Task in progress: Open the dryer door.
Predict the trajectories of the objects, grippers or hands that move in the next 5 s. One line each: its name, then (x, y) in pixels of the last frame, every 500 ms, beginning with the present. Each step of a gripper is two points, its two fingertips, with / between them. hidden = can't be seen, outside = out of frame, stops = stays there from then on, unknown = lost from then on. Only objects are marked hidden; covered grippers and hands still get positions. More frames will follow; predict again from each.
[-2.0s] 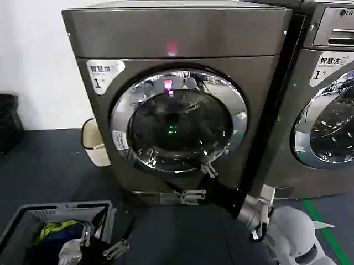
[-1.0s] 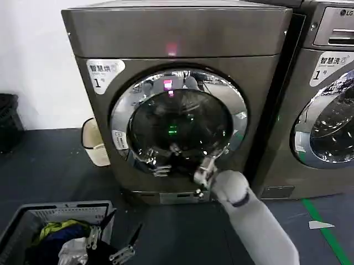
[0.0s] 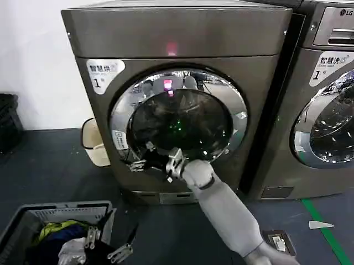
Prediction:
round chrome-rimmed dryer door: (179, 121) (178, 124) (177, 131) (175, 142) (181, 150) (186, 154) (191, 161) (206, 172) (245, 180) (286, 179) (305, 174)
robot's left gripper: (115, 217)/(139, 228) (112, 216)/(134, 229) (80, 213)/(103, 223) (40, 198)/(64, 203) (61, 178)/(81, 185) (92, 170)/(107, 180) (130, 172)/(143, 187) (160, 188)/(170, 209) (196, 209)/(206, 235) (239, 216)/(249, 245) (277, 213)/(288, 242)
robot's right gripper: (116, 159)/(128, 142) (110, 167)/(120, 149) (113, 189)/(118, 167) (124, 225)/(121, 198) (144, 240)/(137, 210) (179, 224)/(175, 196) (234, 177)/(244, 158) (349, 151)/outside outside stops

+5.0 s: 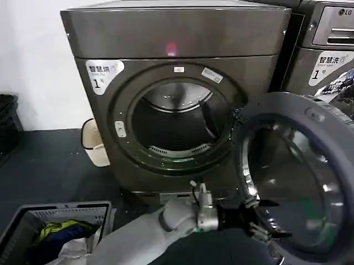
round chrome-rimmed dryer door: (305, 174) (312, 163) (312, 155) (312, 152) stops
robot's left gripper: (277, 213)/(288, 242) (296, 196)/(311, 221) (305, 174)/(323, 195) (295, 159)/(314, 179) (274, 157)/(293, 177) (210, 168)/(224, 189) (143, 197)/(150, 221) (80, 221)/(78, 246) (54, 221)/(49, 246) (47, 225)/(41, 250) (40, 229)/(32, 256)

